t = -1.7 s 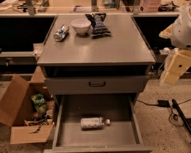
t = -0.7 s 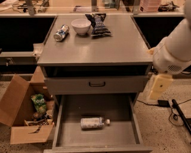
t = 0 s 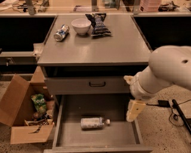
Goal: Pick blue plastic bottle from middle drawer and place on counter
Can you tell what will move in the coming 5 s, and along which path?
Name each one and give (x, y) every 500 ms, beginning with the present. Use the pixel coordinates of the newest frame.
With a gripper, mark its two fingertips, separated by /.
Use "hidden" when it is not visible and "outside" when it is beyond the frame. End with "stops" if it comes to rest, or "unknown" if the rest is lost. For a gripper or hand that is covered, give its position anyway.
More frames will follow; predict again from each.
clear plastic bottle with label: (95, 123) (95, 123) (95, 123) (95, 123) (95, 123) (95, 123) (95, 123) (94, 124) (93, 125) (94, 124) (96, 119)
robot gripper: (124, 77)/(129, 120) (114, 88)/(117, 126) (109, 93)/(111, 129) (106, 96)/(107, 131) (101, 101)/(102, 132) (98, 106)/(98, 133) (95, 111)/(94, 133) (93, 116)/(91, 132) (91, 118)/(90, 131) (92, 118)/(91, 130) (95, 112)/(94, 126)

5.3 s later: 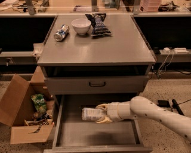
clear plastic bottle with label: (98, 115) (104, 114) (102, 105) (101, 94) (103, 82) (104, 70) (103, 55) (102, 48) (101, 42) (101, 41) (102, 43)
robot gripper: (96, 107)/(96, 122) (101, 106)/(101, 121) (99, 97)/(100, 114) (98, 85)/(99, 103) (100, 73)/(101, 91) (102, 60)/(101, 78) (101, 46)/(100, 63) (100, 40)/(99, 56) (99, 34)/(97, 49) (100, 34)/(97, 48) (101, 36)/(98, 49)

